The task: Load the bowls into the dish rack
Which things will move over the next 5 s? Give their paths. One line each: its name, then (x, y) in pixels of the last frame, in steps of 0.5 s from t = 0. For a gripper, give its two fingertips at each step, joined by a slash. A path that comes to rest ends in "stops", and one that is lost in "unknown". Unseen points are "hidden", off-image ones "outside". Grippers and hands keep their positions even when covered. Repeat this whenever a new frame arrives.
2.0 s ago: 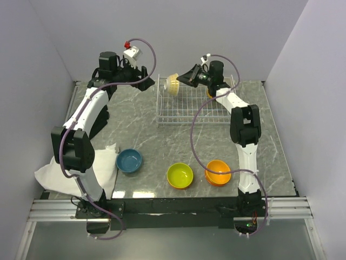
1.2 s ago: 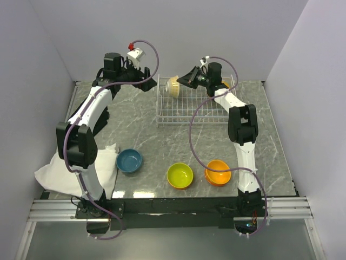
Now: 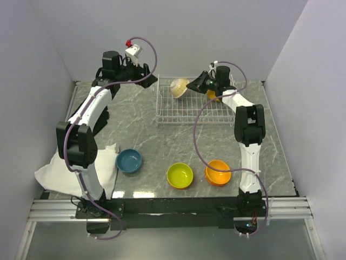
blue bowl: (129, 161) (129, 161) (129, 161) (129, 161) (129, 161) (129, 161) (129, 161) (129, 155) (129, 116) (156, 82) (175, 75)
robot's left gripper: (146, 71)/(158, 79) (146, 73)/(158, 80) (144, 74)/(156, 80) (143, 74)/(154, 81) (91, 74)/(109, 75) (73, 108)/(93, 105) (71, 114)/(92, 110) (73, 117)/(93, 113) (77, 110)/(96, 107) (134, 72)/(146, 83) (153, 66)/(163, 74)
robot's right gripper: (186, 87)/(187, 87) (187, 93)/(188, 94) (189, 97)/(191, 100) (190, 92)/(193, 95) (169, 115)/(171, 109) (149, 165)/(145, 159) (145, 171)/(141, 167) (141, 170)/(139, 168) (130, 152)/(130, 152) (163, 76)/(163, 76) (176, 74)/(176, 74)

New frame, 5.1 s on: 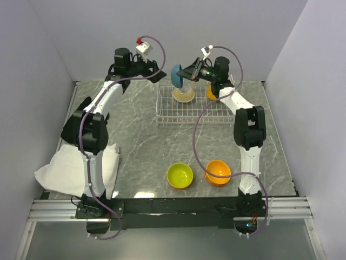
cream patterned bowl: (184, 93) (184, 93) (184, 93) (185, 93) (189, 94) (190, 94) (191, 94) (194, 94) stops
blue bowl: (177, 76) (175, 80) (175, 81) (175, 83) (175, 83) (175, 84) (175, 85) (177, 86) (180, 86) (184, 87) (187, 89)
robot's left gripper: (156, 66)/(166, 74) (153, 64)/(165, 73) (155, 64)/(167, 73) (156, 66)/(167, 76) (159, 67)/(170, 78) (158, 67)/(169, 78) (159, 73)/(169, 85) (162, 73)/(171, 86) (163, 72)/(173, 84) (167, 73)/(177, 86) (169, 73)/(179, 85)
robot's right gripper: (176, 74)/(176, 74) (176, 77)/(176, 77) (175, 78)/(175, 78) (175, 78)/(175, 78) (175, 79)/(175, 79) (176, 80)/(176, 80) (176, 81)/(176, 81) (177, 82)/(178, 83) (180, 80)/(181, 81) (205, 73)/(207, 75) (202, 79)/(205, 80)

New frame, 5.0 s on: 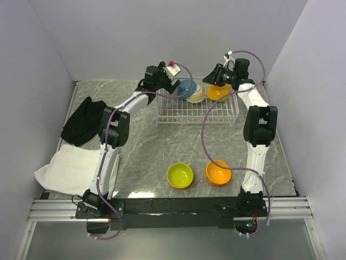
blue bowl: (187, 89) (187, 89) (187, 89) (187, 90) (187, 90) (192, 90) (196, 91) stops
robot's left gripper: (169, 72)/(179, 84) (160, 72)/(173, 80) (150, 67)/(166, 73) (141, 70)/(157, 75) (141, 69)/(158, 73) (142, 67)/(158, 72) (143, 67)/(159, 71) (144, 65)/(160, 70) (128, 58)/(147, 64) (97, 92)/(119, 98) (85, 102)/(107, 106)
robot's right gripper: (203, 80)/(206, 81) (191, 77)/(191, 77) (179, 74)/(179, 74) (181, 81)/(181, 81) (185, 85)/(185, 85) (190, 84)/(190, 84) (197, 85)/(197, 85) (198, 85)/(199, 85) (192, 104)/(197, 98) (186, 176)/(185, 167) (187, 188)/(185, 183)

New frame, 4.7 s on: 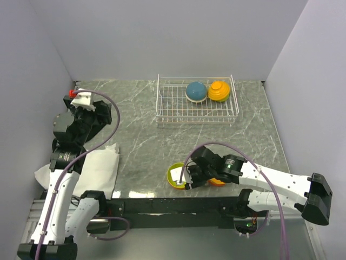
lime green bowl: (180, 175) (180, 175) (176, 168) (172, 162) (173, 115) (180, 102) (180, 98) (177, 103) (176, 106) (182, 108) (186, 110)
robot's left gripper: (88, 99)/(111, 103) (83, 104)/(105, 107) (85, 106)/(107, 109) (86, 104)/(108, 106) (109, 77)/(127, 82) (149, 67)/(161, 75) (159, 72)/(171, 80) (159, 70)/(171, 78) (160, 73)/(171, 81) (162, 73)/(173, 81) (163, 73)/(174, 81)
robot's right gripper: (188, 184)/(186, 176) (188, 191)/(186, 186) (186, 188)/(185, 186) (183, 182)/(183, 182) (175, 121)/(175, 121) (186, 91)/(186, 91) (183, 93)/(183, 93) (179, 98)/(179, 98) (180, 101)/(180, 101) (187, 102)/(187, 103) (198, 106)/(199, 108)

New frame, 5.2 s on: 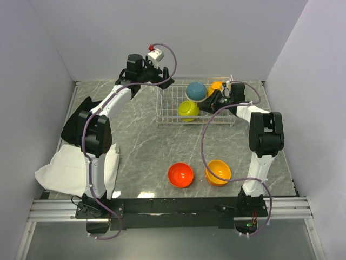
lime green bowl: (188, 110) (192, 111) (192, 111) (195, 111) (209, 112) (216, 112) stops
red bowl: (181, 175) (181, 175) (181, 175) (181, 175) (181, 175) (181, 175) (181, 175) (181, 175) (181, 175) (180, 169) (174, 132)
robot's left gripper: (163, 73)/(174, 81) (163, 76)/(174, 84) (156, 68)/(169, 77) (153, 68)/(167, 77) (154, 71)/(168, 80) (156, 69)/(169, 78) (149, 63)/(164, 71) (108, 85)/(128, 93) (97, 95)/(117, 100) (96, 99)/(116, 103) (117, 91)/(134, 97)
robot's right gripper: (198, 106)/(199, 108) (203, 104)/(205, 106) (188, 103)/(188, 103) (197, 108)/(197, 108) (212, 108)/(212, 108) (222, 109)/(222, 109) (198, 107)/(201, 104) (190, 177)/(187, 170) (195, 187)/(192, 181) (191, 183)/(191, 183) (177, 149)/(177, 149)

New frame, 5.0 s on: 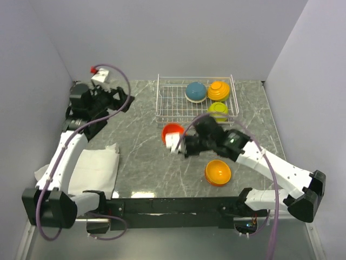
red bowl: (173, 134) (193, 94) (196, 95) (198, 103) (199, 105) (200, 106) (201, 107) (202, 107) (202, 107) (205, 107) (207, 107)
robot's left gripper: (117, 91)/(134, 97) (149, 65)/(162, 74) (175, 77)/(185, 86) (174, 81)/(184, 90) (179, 92)/(187, 100) (184, 97)/(191, 105) (188, 100)/(194, 108) (189, 102)/(195, 109) (189, 102)/(195, 110) (192, 100)/(198, 107) (196, 97)/(202, 104)
robot's right gripper: (177, 149)/(177, 149) (191, 96)/(191, 96) (200, 90)/(200, 90) (201, 98)/(201, 98) (202, 103)/(202, 103) (202, 103)/(202, 103) (203, 104)/(203, 104) (204, 104)/(204, 104) (205, 104)/(205, 104) (209, 104)/(209, 105) (221, 102)/(223, 104)

